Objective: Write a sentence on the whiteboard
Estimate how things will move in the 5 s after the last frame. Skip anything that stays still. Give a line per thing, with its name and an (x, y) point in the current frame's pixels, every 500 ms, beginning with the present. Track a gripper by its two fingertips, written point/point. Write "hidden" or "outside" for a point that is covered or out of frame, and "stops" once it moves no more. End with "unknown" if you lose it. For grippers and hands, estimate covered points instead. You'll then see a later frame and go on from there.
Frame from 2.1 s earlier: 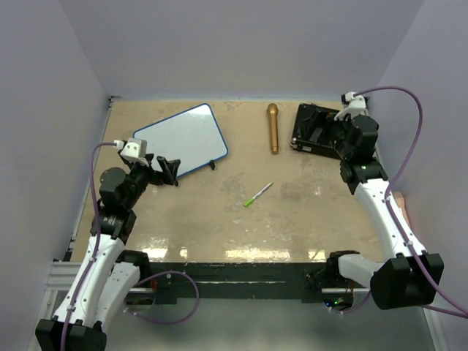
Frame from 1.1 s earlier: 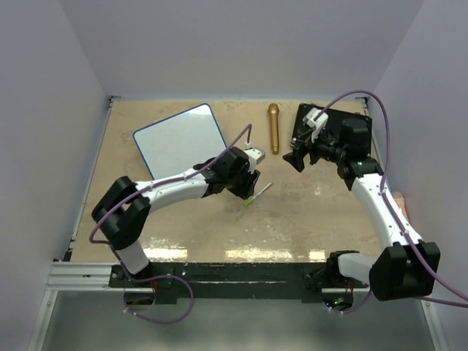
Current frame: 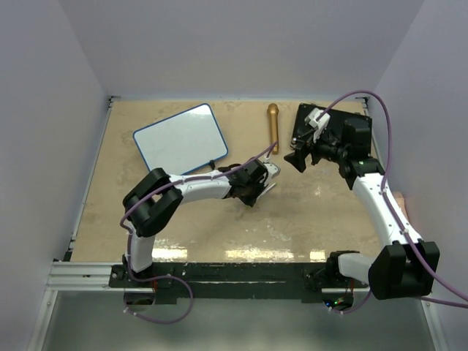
white marker: (263, 193) hidden hidden hidden hidden (258, 177) (259, 178) (260, 179) (260, 181) (260, 181) (257, 178)
robot's left gripper: (252, 201)/(253, 201) (242, 198)/(242, 199) (246, 190)/(246, 190) (246, 190)/(246, 190) (246, 190)/(246, 190) (234, 172)/(244, 185) (247, 191)/(247, 192) (247, 187)/(248, 189) (246, 193)/(247, 195) (244, 189)/(245, 191) (243, 189)/(244, 191)
robot's right gripper: (285, 157)/(301, 138) (277, 163)/(289, 147) (259, 178)/(267, 169) (256, 180)/(260, 175) (256, 178)/(256, 177) (256, 174)/(256, 173) (257, 175)/(257, 174) (257, 186)/(256, 174) (256, 184)/(254, 171) (255, 182)/(254, 173) (254, 180)/(254, 176)

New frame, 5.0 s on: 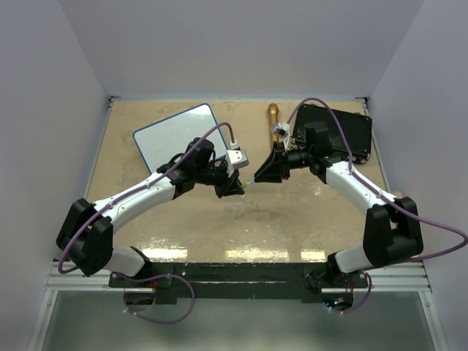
white marker: (257, 178) (257, 176) (257, 175) (256, 175) (270, 165) (294, 146) (305, 138) (301, 142) (291, 149) (287, 152) (283, 154)
green marker cap: (243, 186) (242, 184) (242, 184) (242, 183) hidden hidden hidden (272, 184) stops
robot's left gripper: (243, 189)/(244, 191) (243, 187)/(244, 189) (244, 186)/(245, 188) (244, 185)/(245, 187) (219, 185)/(220, 187) (254, 194)/(255, 195) (262, 178)/(267, 180) (242, 158)/(254, 164) (122, 139)/(143, 136) (137, 155)/(148, 150) (145, 150)/(150, 149)
robot's right gripper: (254, 180)/(254, 176) (253, 181)/(253, 176) (252, 179)/(252, 174) (252, 176)/(252, 175) (278, 155)/(278, 153) (303, 135)/(305, 134) (304, 137)/(305, 136) (301, 141)/(302, 140) (290, 148)/(291, 146) (284, 152)/(285, 150) (283, 153)/(283, 151)

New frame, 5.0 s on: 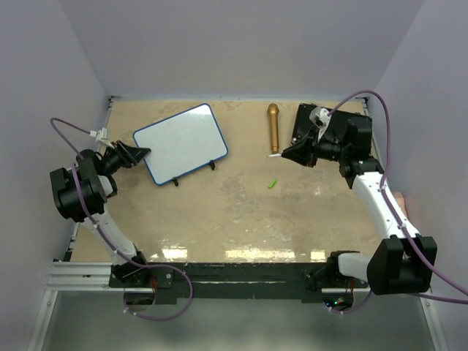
blue-framed whiteboard: (180, 143) (177, 138) (173, 133) (176, 126) (202, 132) (230, 156) (250, 177) (252, 182) (251, 185) stops
white marker: (283, 154) (283, 155) (283, 156) (283, 156) (287, 150) (289, 154) (278, 170) (276, 176) (276, 178) stops
robot's left gripper: (145, 150)/(150, 149) (156, 149)/(156, 149) (150, 141)/(151, 141) (149, 136)/(149, 136) (172, 137)/(172, 138) (204, 165)/(205, 165) (225, 182)/(225, 182) (228, 185)/(229, 185) (228, 188)/(229, 188) stops
robot's right gripper: (283, 153)/(283, 151) (282, 153)/(283, 152) (282, 154)/(283, 152) (282, 154)/(283, 153) (284, 152)/(285, 150) (287, 155)/(288, 153) (277, 169)/(278, 167) (275, 176)/(275, 173) (274, 177)/(274, 174) stops

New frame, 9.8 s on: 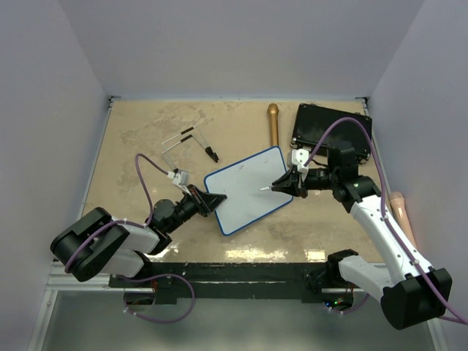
blue-framed whiteboard: (249, 190) (248, 191) (247, 191) (248, 193) (249, 194) (249, 192) (250, 187) (254, 185) stops
white marker: (273, 187) (274, 181) (275, 179) (274, 182) (273, 185) (273, 185) (269, 182) (257, 176) (248, 172) (246, 172) (244, 171)
robot's left gripper: (225, 195)/(226, 195) (224, 195)/(225, 195) (224, 195)/(224, 195) (224, 196)/(224, 197) (226, 198)/(226, 198) (226, 197)/(226, 197) (227, 193)/(228, 193) (231, 188)/(231, 188) stops
robot's right gripper: (272, 186)/(272, 184) (273, 178)/(273, 175) (274, 178)/(274, 176) (273, 182)/(273, 180) (273, 184)/(273, 181) (273, 186)/(273, 183) (269, 182)/(269, 179) (262, 172)/(262, 169) (244, 169)/(245, 167) (242, 172)/(243, 169) (239, 171)/(240, 169)

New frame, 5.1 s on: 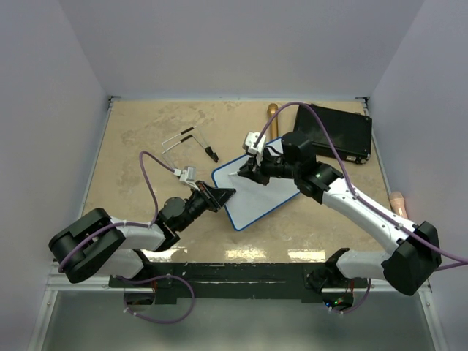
white marker: (244, 171) (243, 172) (246, 169) (245, 170) (245, 172) (245, 175) (246, 180) (255, 170) (254, 175) (251, 180) (249, 181)
robot's right gripper: (239, 172)/(240, 169) (238, 172)/(239, 170) (241, 168)/(242, 166) (240, 170)/(241, 168) (240, 171)/(241, 169) (241, 177)/(242, 175) (242, 182)/(242, 179) (253, 166)/(253, 164) (251, 179)/(252, 176) (247, 180)/(247, 178) (245, 182)/(245, 180)

